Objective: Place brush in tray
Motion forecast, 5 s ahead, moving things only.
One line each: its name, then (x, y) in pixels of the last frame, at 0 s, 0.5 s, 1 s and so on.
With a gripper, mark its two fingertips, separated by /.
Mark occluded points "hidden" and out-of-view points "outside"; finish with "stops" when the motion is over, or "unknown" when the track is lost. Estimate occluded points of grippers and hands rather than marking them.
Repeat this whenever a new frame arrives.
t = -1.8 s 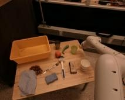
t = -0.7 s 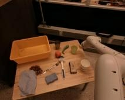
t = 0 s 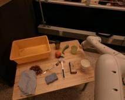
robot's right gripper: (78, 47)/(81, 46) (78, 47)/(81, 46) (78, 47)/(81, 45) (79, 44)/(82, 42) (79, 44)/(83, 42) (78, 45)/(82, 43) (77, 52)/(79, 50) (69, 59)/(73, 55) (61, 61)/(69, 53) (61, 62)/(70, 53) (59, 63)/(68, 55)

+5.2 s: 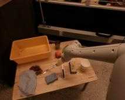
white and black dish brush: (62, 67) (62, 67) (62, 67) (62, 67) (62, 67) (62, 67) (62, 67) (62, 67) (63, 66) (62, 65) (63, 64)
robot's right gripper: (58, 64)/(67, 56) (56, 64)/(66, 58) (54, 65)/(63, 59) (55, 65)/(65, 59) (56, 66)/(65, 60) (58, 66)/(64, 62) (58, 66)/(64, 62) (59, 65)/(64, 62) (60, 64)/(61, 63) (60, 63)/(61, 63) (62, 63)/(63, 62)

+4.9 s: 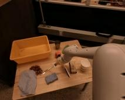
white and black dish brush: (63, 65) (64, 61) (64, 54) (60, 47) (52, 40) (47, 36) (39, 33) (33, 34) (32, 38) (31, 43) (31, 48)
robot's right gripper: (62, 63)/(62, 63) (63, 60)/(63, 60) (63, 53)/(63, 53) (58, 45)/(59, 45) (50, 39)/(51, 39) (47, 35)/(47, 35) (38, 32)/(39, 31) (31, 33)/(32, 32) (29, 41)/(31, 37) (29, 48)/(31, 39) (31, 48)/(33, 39)

